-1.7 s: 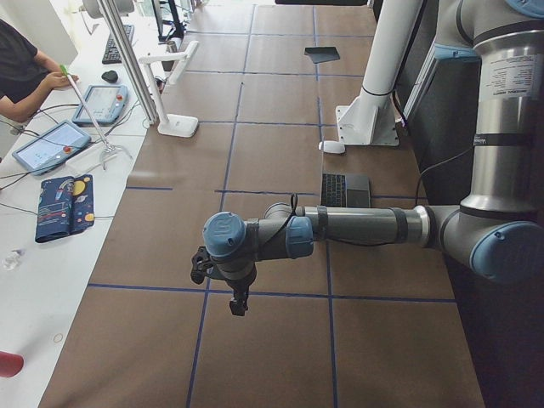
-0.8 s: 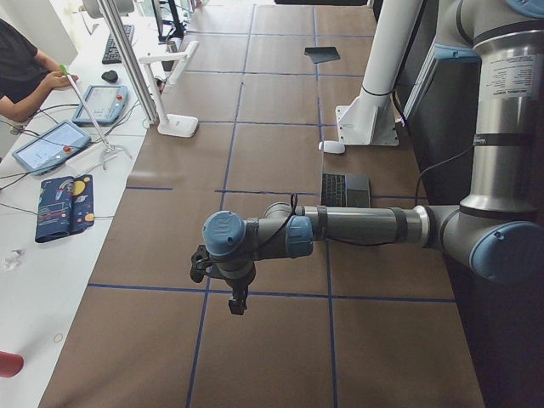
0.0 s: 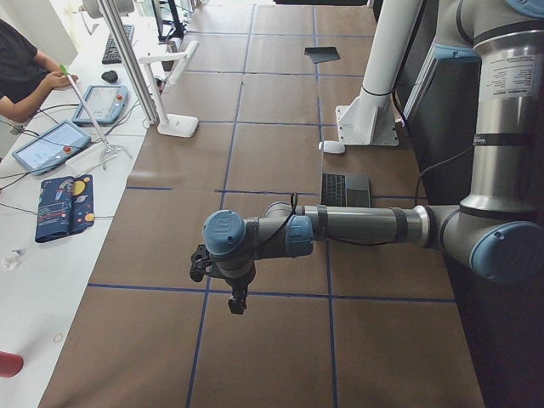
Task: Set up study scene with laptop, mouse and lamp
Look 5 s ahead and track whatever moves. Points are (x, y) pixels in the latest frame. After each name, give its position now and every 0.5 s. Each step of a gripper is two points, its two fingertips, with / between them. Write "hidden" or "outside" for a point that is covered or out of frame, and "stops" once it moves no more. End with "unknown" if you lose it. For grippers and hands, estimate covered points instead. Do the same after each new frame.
robot's left gripper: (243, 306)/(250, 274) (242, 286)/(246, 255) (258, 249)/(252, 220) (273, 215)/(261, 190) (302, 184)/(284, 163) (319, 165)/(296, 151) (328, 165)/(303, 155) (331, 168)/(306, 160) (337, 169)/(312, 162) stops

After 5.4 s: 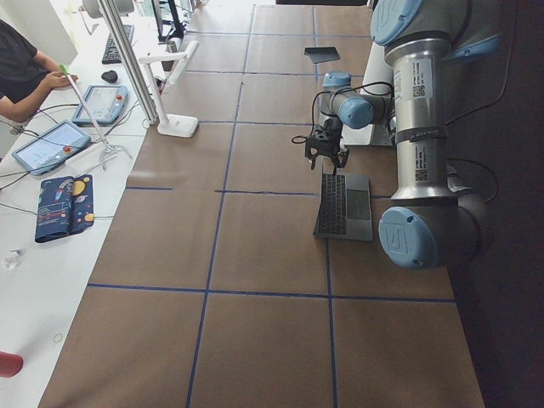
grey open laptop: (343, 204) (339, 205) (327, 208) (292, 198) (262, 185) (253, 165) (254, 143) (253, 135) (252, 130) stops
robot's left gripper: (334, 175)/(313, 169) (321, 173)/(319, 172) (309, 169)/(307, 168) (275, 157)/(273, 157) (242, 144)/(241, 143) (234, 127)/(232, 126) (236, 107)/(235, 107) (235, 99)/(234, 98) stops

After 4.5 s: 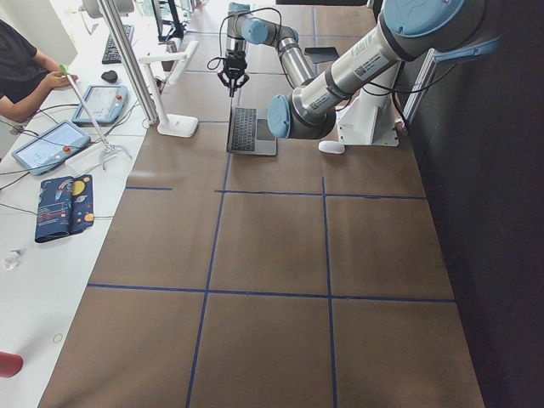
robot's left gripper: (233, 97)/(232, 97) (234, 95)/(233, 95) (234, 93)/(233, 93) (238, 92)/(230, 91) (245, 87)/(225, 84) (248, 90)/(228, 85) (265, 99)/(246, 88) (280, 106)/(267, 93) (294, 118)/(287, 103) (297, 120)/(293, 105) (297, 119)/(293, 104)
robot's right gripper: outside outside outside outside outside outside (270, 3)/outside (272, 18)/(275, 12) (282, 35)/(286, 28) (298, 49)/(300, 41) (313, 49)/(313, 41)

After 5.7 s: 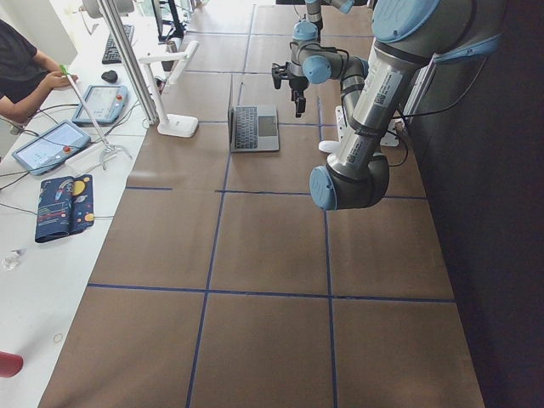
black mouse pad: hidden hidden hidden hidden hidden hidden (274, 86) (265, 90) (261, 93) stops
robot's left gripper: (298, 117)/(294, 102) (298, 116)/(294, 100) (298, 116)/(294, 100) (298, 116)/(294, 100) (298, 116)/(294, 100) (298, 114)/(294, 99) (299, 112)/(295, 96) (300, 112)/(295, 96) (300, 112)/(295, 96) (303, 119)/(298, 104) (319, 131)/(315, 116)
robot's right gripper: (321, 51)/(321, 42) (322, 51)/(322, 45) (322, 49)/(322, 49) (319, 50)/(319, 50) (307, 58)/(307, 58) (292, 68)/(292, 68) (275, 80)/(275, 80) (266, 85)/(266, 85) (263, 88)/(263, 88) (259, 84)/(260, 81) (250, 66)/(255, 62)

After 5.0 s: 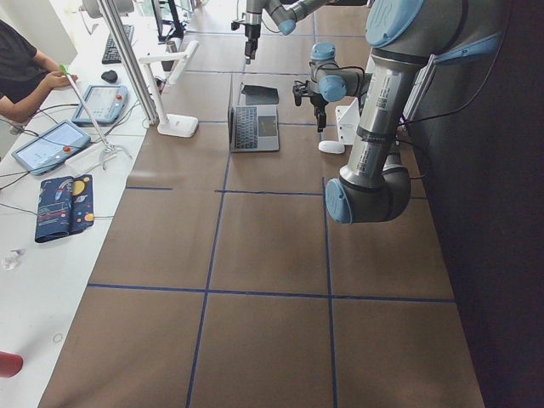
white computer mouse: (332, 147) (332, 147) (332, 147) (332, 147) (332, 147) (330, 145) (329, 142) (327, 139) (307, 120) (286, 100) (272, 82)
robot's left gripper: (319, 131)/(316, 116) (328, 139)/(326, 125) (330, 146)/(328, 132) (332, 149)/(331, 136) (332, 152)/(330, 139) (331, 154)/(330, 141) (331, 152)/(330, 143) (327, 146)/(327, 137) (308, 129)/(308, 120) (286, 107)/(286, 97) (271, 88)/(271, 79)
robot's right gripper: (250, 66)/(254, 61) (249, 45)/(252, 38) (249, 33)/(252, 25) (250, 33)/(252, 25) (249, 33)/(252, 25) (249, 33)/(252, 25) (249, 33)/(252, 25) (250, 33)/(252, 25) (253, 29)/(255, 21) (261, 14)/(261, 6) (269, 6)/outside

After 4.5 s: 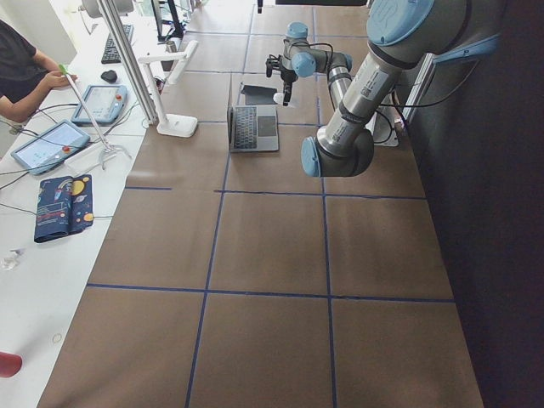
white computer mouse: (285, 99) (271, 82) (268, 85) (265, 89) (262, 93) stops
robot's left gripper: (286, 105)/(286, 96) (271, 88)/(271, 79) (265, 90)/(265, 82) (264, 97)/(263, 89) (263, 97)/(262, 88) (263, 97)/(262, 84) (260, 95)/(258, 81) (265, 110)/(265, 95) (268, 129)/(270, 112) (258, 158)/(262, 141) (242, 195)/(249, 175)
robot's right gripper: (262, 14)/(261, 5) (269, 6)/outside (269, 5)/outside (269, 4)/outside (269, 4)/outside (269, 4)/outside (268, 3)/outside (272, 4)/outside (276, 1)/outside (281, 0)/outside (283, 2)/outside

